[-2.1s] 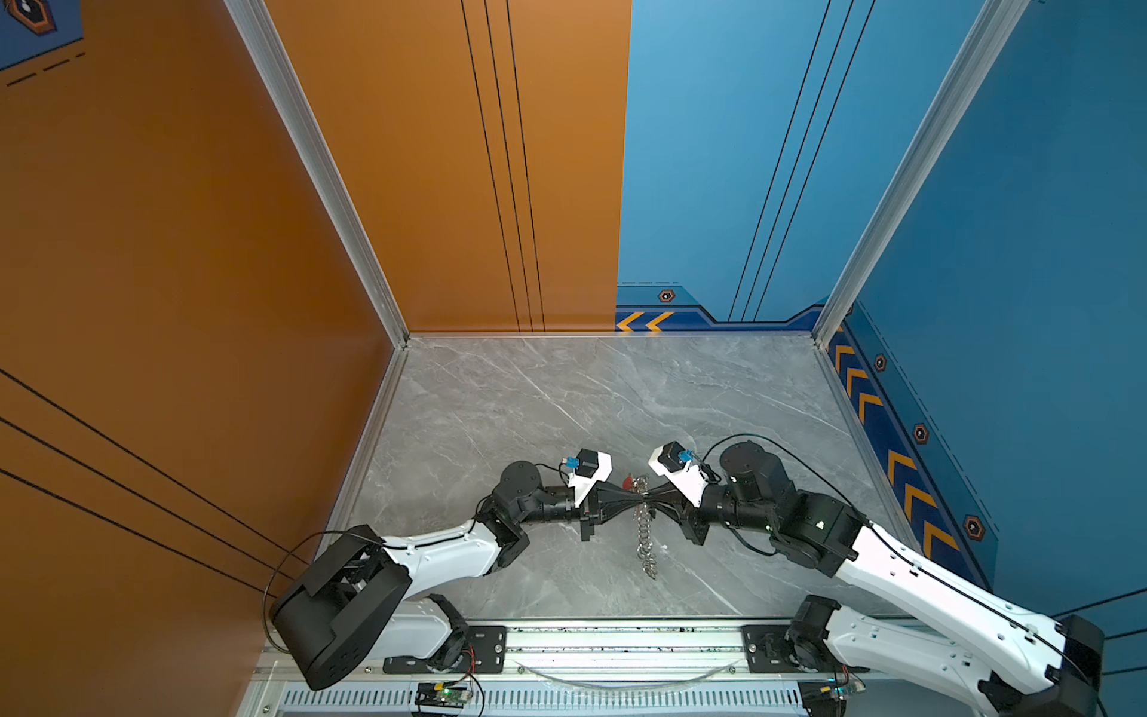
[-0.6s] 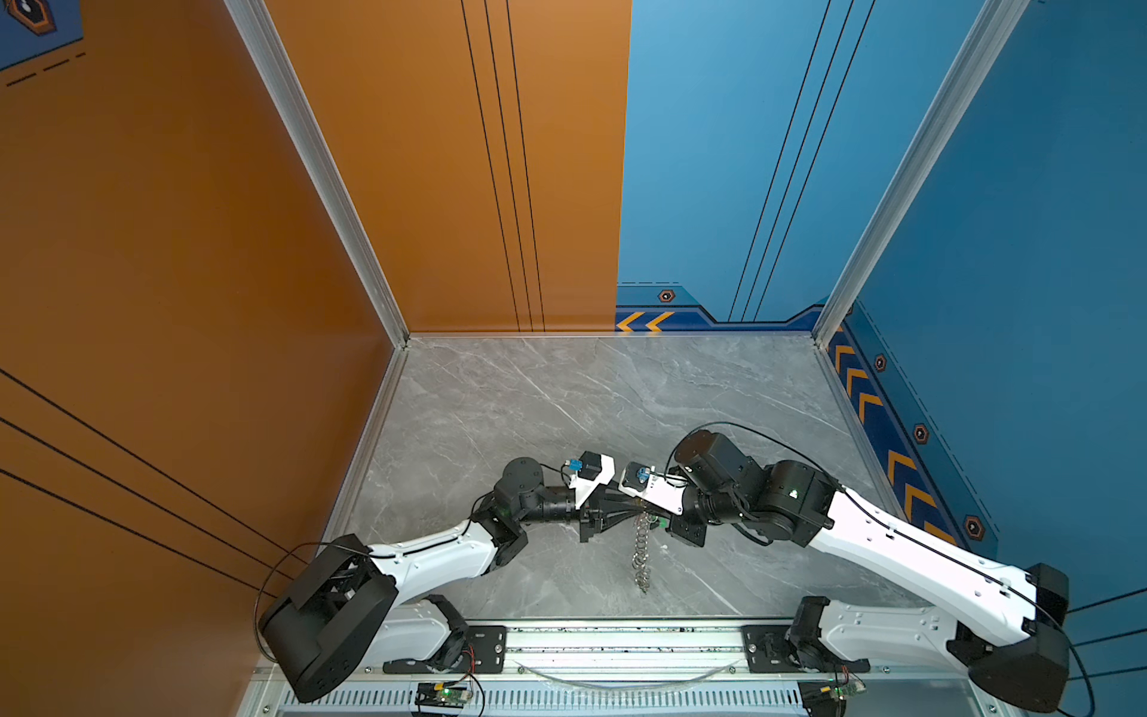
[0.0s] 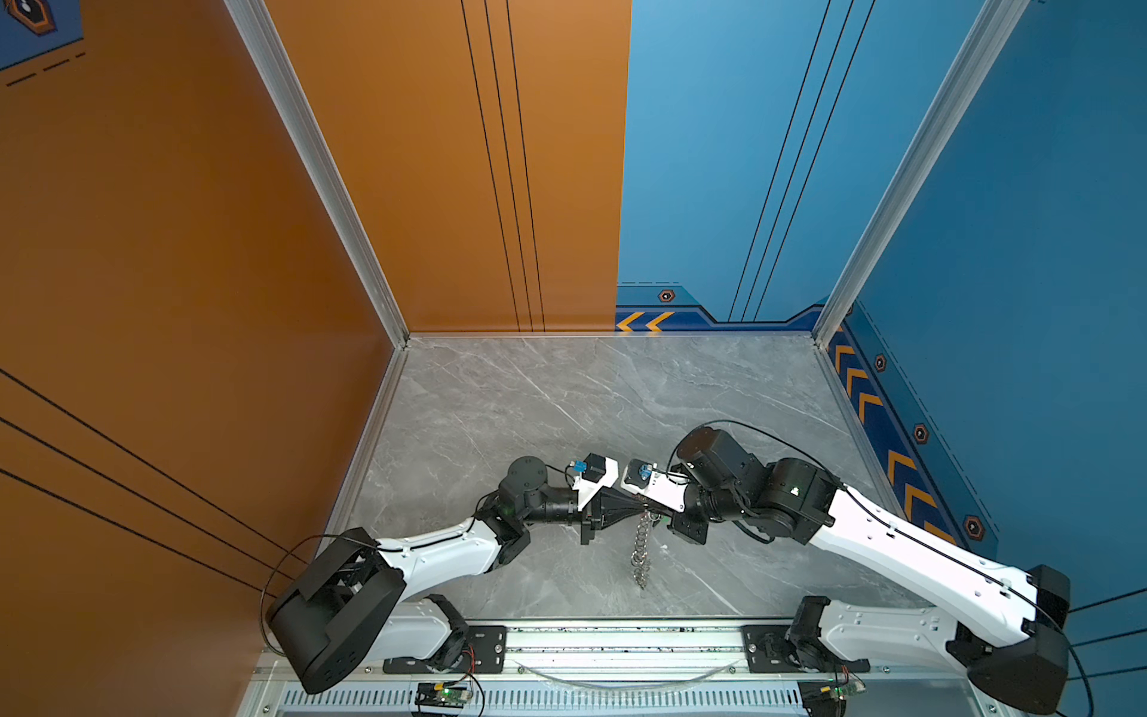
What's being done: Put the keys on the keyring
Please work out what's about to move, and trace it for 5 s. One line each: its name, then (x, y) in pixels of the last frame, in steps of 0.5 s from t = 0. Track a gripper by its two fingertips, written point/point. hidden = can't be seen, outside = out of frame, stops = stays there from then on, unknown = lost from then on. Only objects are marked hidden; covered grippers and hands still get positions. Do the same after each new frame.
large metal keyring with tagged keys: (642, 538) (642, 534) (638, 518) (638, 517) (639, 513) (643, 513) (641, 517) (638, 523) (634, 513) (637, 529) (639, 542)
robot's left gripper: (643, 507)/(643, 509) (644, 503)/(644, 504) (640, 489)/(640, 490) (639, 486)/(639, 486) (638, 485)/(638, 485) (637, 483)/(637, 484) (639, 487)/(639, 487) (641, 492)/(641, 492) (640, 491)/(640, 491) (637, 488)/(639, 498) (641, 504)/(642, 512)
robot's right gripper: (649, 509)/(649, 509) (650, 506)/(652, 498) (661, 484)/(668, 473) (651, 487)/(655, 479) (644, 491)/(649, 484) (650, 490)/(655, 482) (651, 487)/(653, 481) (646, 492)/(648, 488) (645, 493)/(645, 493) (649, 501)/(649, 501) (650, 510)/(650, 509)

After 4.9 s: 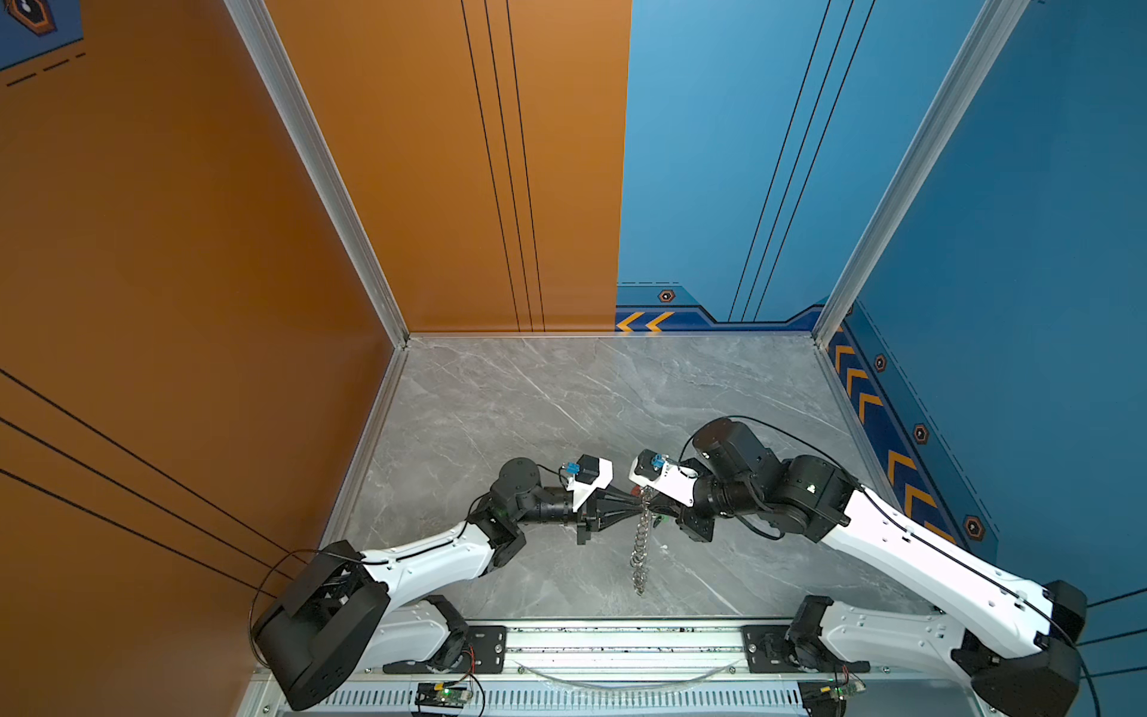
large metal keyring with tagged keys: (640, 541) (636, 547) (638, 538) (639, 530) (640, 523) (640, 521) (639, 514) stops
robot's left gripper: (641, 504)/(642, 511) (643, 504)/(643, 513) (644, 513)/(644, 515) (643, 503)/(643, 503) (640, 490)/(640, 491) (640, 490)/(640, 490) (638, 484)/(638, 484) stops
robot's right gripper: (650, 507)/(650, 507) (648, 513)/(648, 512) (648, 512)/(648, 511) (650, 496)/(655, 482) (652, 491)/(659, 479) (651, 486)/(657, 476) (653, 484)/(660, 473) (649, 489)/(656, 477) (646, 489)/(652, 480) (642, 498)/(647, 488) (658, 482)/(664, 473)

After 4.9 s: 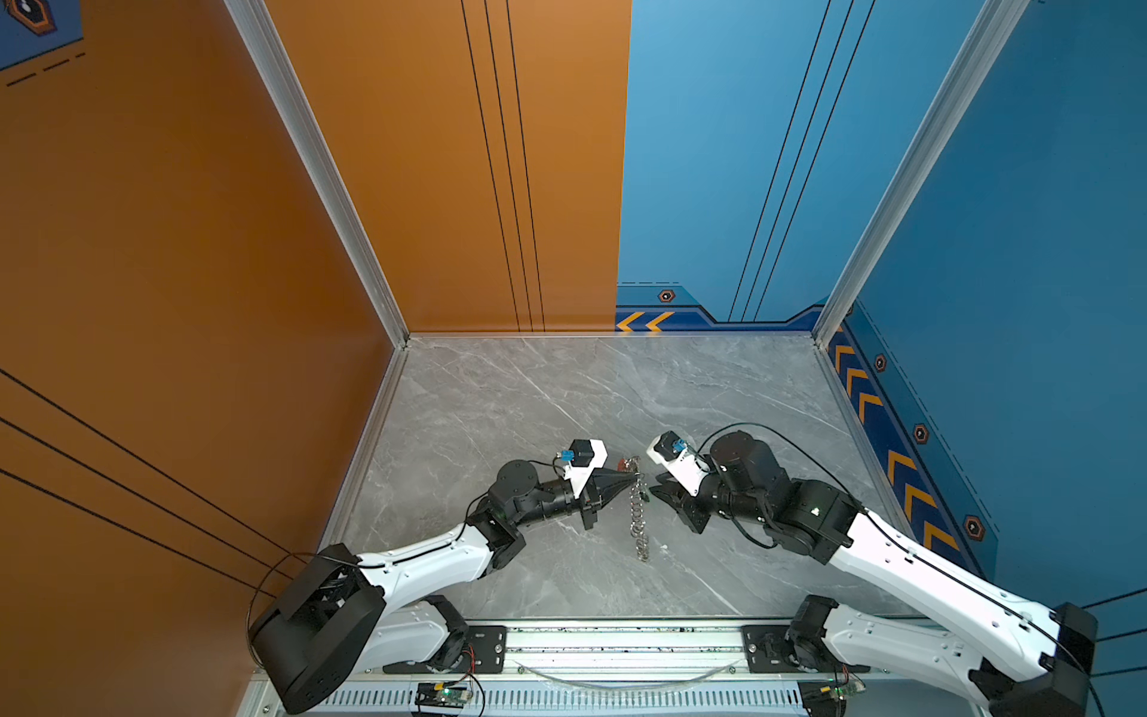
large metal keyring with tagged keys: (636, 509) (638, 511) (640, 520) (637, 523) (635, 530) (640, 533) (640, 526) (640, 519) (642, 510) (640, 502) (635, 496)
robot's left gripper: (636, 478)/(636, 479) (638, 487)/(639, 488) (640, 489)/(640, 490) (636, 485)/(639, 494) (640, 494)/(641, 502) (642, 498)/(642, 504) (643, 501)/(643, 501) (642, 492)/(642, 493) (642, 480)/(642, 481) (639, 469)/(640, 469) (626, 457)/(626, 458)
robot's right gripper: (651, 491)/(657, 481) (649, 484)/(653, 477) (643, 489)/(644, 487) (648, 495)/(648, 495) (646, 500)/(647, 499) (646, 502)/(646, 502) (647, 501)/(647, 501) (655, 484)/(661, 472) (647, 483)/(653, 474) (652, 476)/(661, 465) (658, 475)/(676, 460)

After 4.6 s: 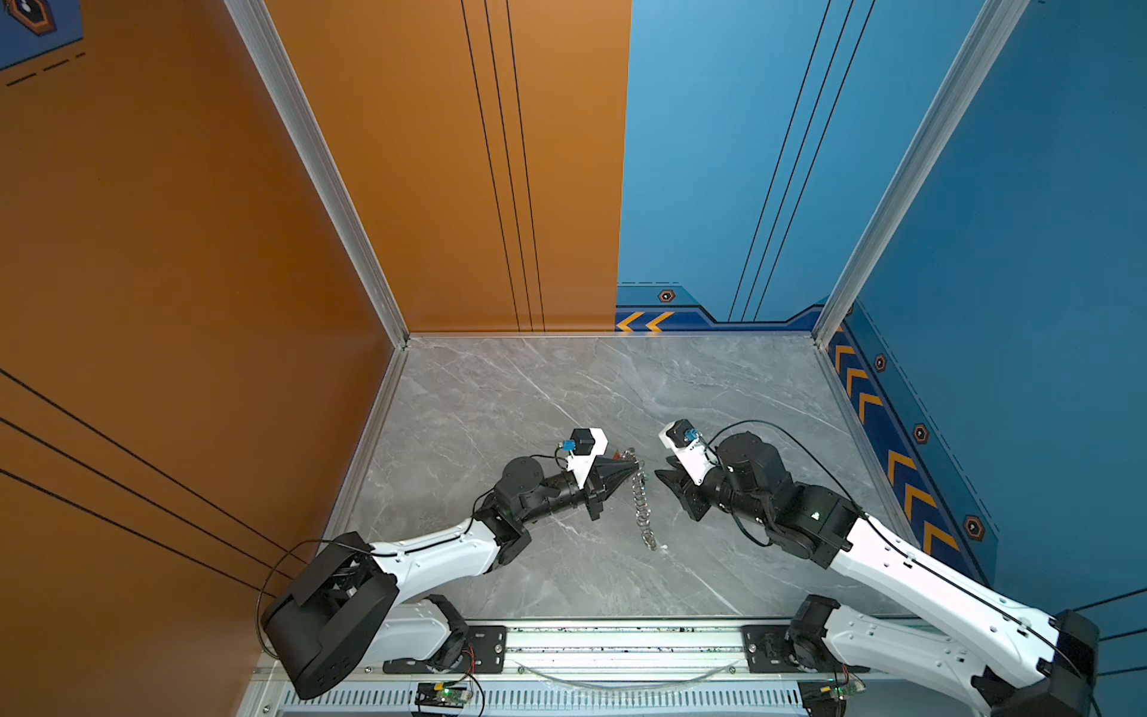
large metal keyring with tagged keys: (640, 500) (634, 495) (628, 490) (624, 478) (623, 467) (624, 462) (626, 460) (628, 458) (626, 457) (620, 457) (616, 455)
robot's left gripper: (638, 466)/(638, 467) (623, 457)/(623, 457) (621, 459)/(621, 459) (619, 449)/(619, 449) (610, 442)/(611, 442) (610, 437)/(611, 437) stops
robot's right gripper: (657, 473)/(667, 461) (656, 477)/(676, 461) (643, 483)/(664, 464) (626, 503)/(649, 480) (628, 502)/(650, 483) (632, 486)/(651, 469) (633, 479)/(644, 469) (631, 479)/(641, 469) (629, 480)/(635, 474) (624, 486)/(634, 476) (623, 490)/(637, 476)

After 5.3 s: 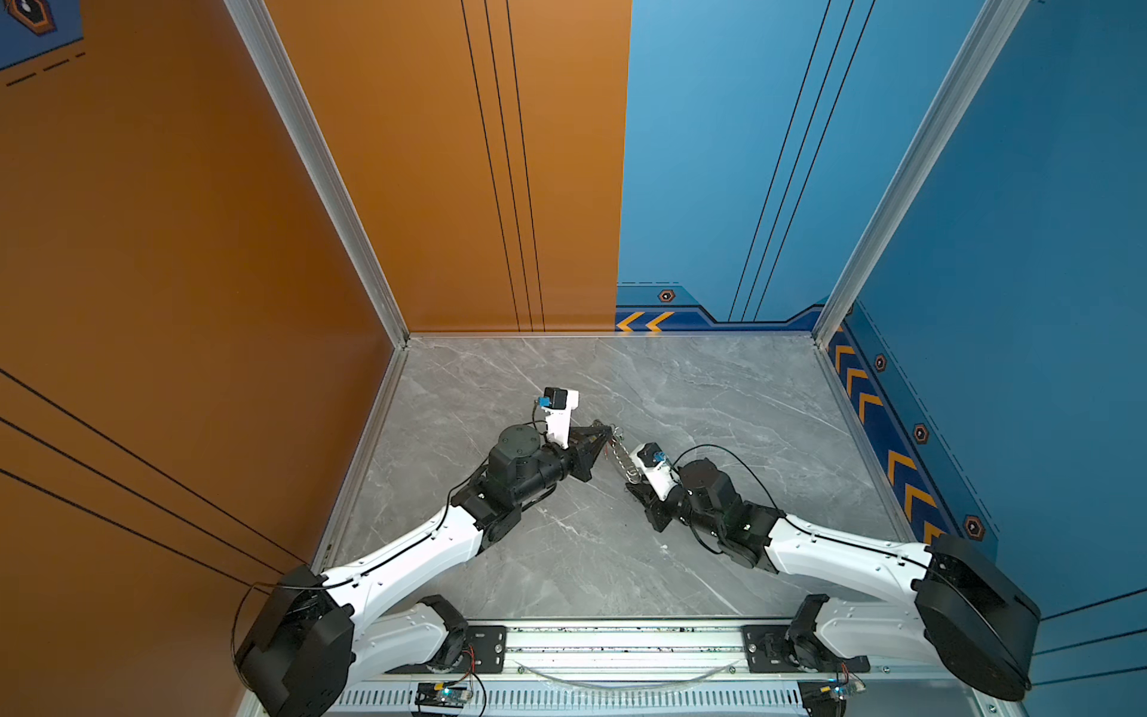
large metal keyring with tagged keys: (618, 454) (622, 457) (637, 442) (638, 430) (627, 428) (627, 428) (631, 427) (633, 424) (633, 421) (621, 403) hidden
robot's left gripper: (610, 430)/(610, 430) (611, 429)/(611, 429) (568, 415)/(586, 417) (579, 431)/(593, 432) (594, 428)/(604, 432) (606, 426)/(607, 427) (607, 424)/(608, 425) (608, 423)/(609, 425) (609, 422)/(609, 423) (605, 402)/(605, 402) (576, 420)/(576, 420)
robot's right gripper: (627, 486)/(632, 481) (629, 484)/(630, 483) (642, 471)/(644, 471) (638, 456)/(639, 455) (628, 459)/(629, 459) (627, 458)/(628, 458) (630, 456)/(631, 455) (632, 453)/(633, 452) (636, 448)/(637, 447) (682, 439)/(705, 436) (701, 449)/(731, 449)

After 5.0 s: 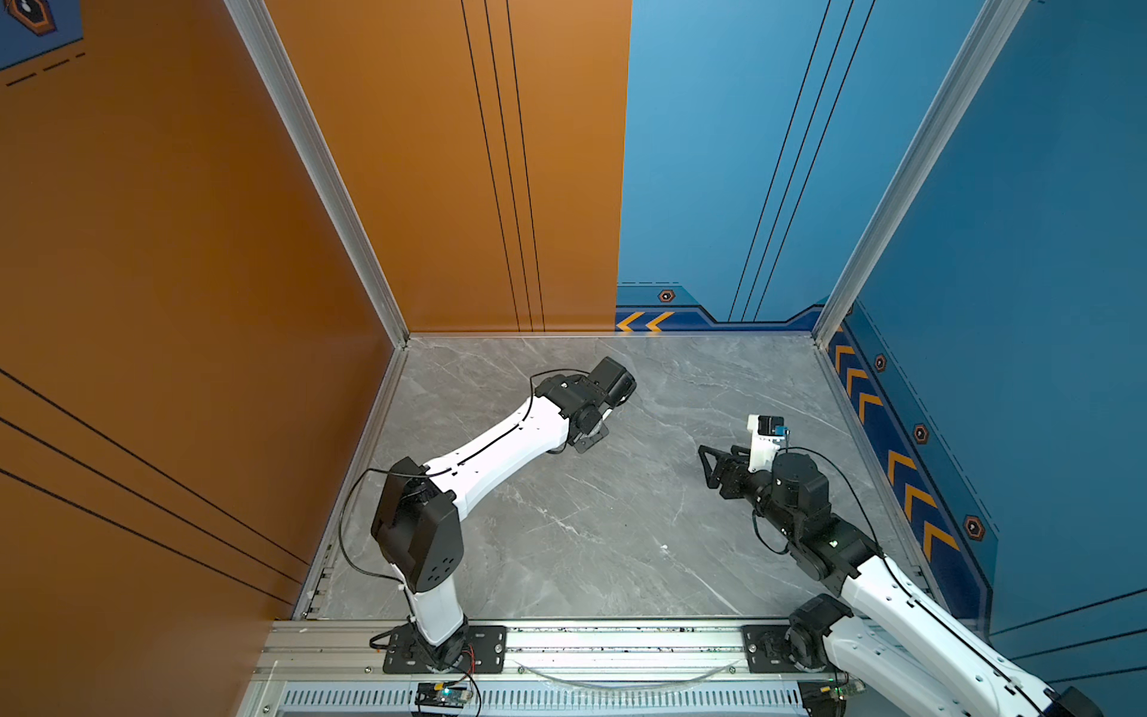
large metal keyring with tagged keys: hidden (573, 448) (581, 448) (561, 437) (563, 416) hidden (584, 425) stops
robot's left gripper: (576, 420)/(576, 420) (580, 432)/(581, 433) (597, 436)/(597, 437) (569, 421)/(569, 422) (569, 401)/(569, 401) (537, 367)/(538, 367) (594, 411)/(597, 415) (613, 429)/(626, 447) (481, 420)/(525, 424) (436, 444)/(478, 442) (439, 439)/(482, 434)
robot's right gripper: (701, 449)/(731, 449) (702, 449)/(732, 450) (701, 450)/(731, 451) (701, 451)/(731, 451) (701, 452)/(732, 453) (705, 454)/(737, 455) (708, 453)/(740, 456) (711, 454)/(744, 457) (751, 428)/(794, 444) (760, 440)/(806, 451) (742, 434)/(786, 438)

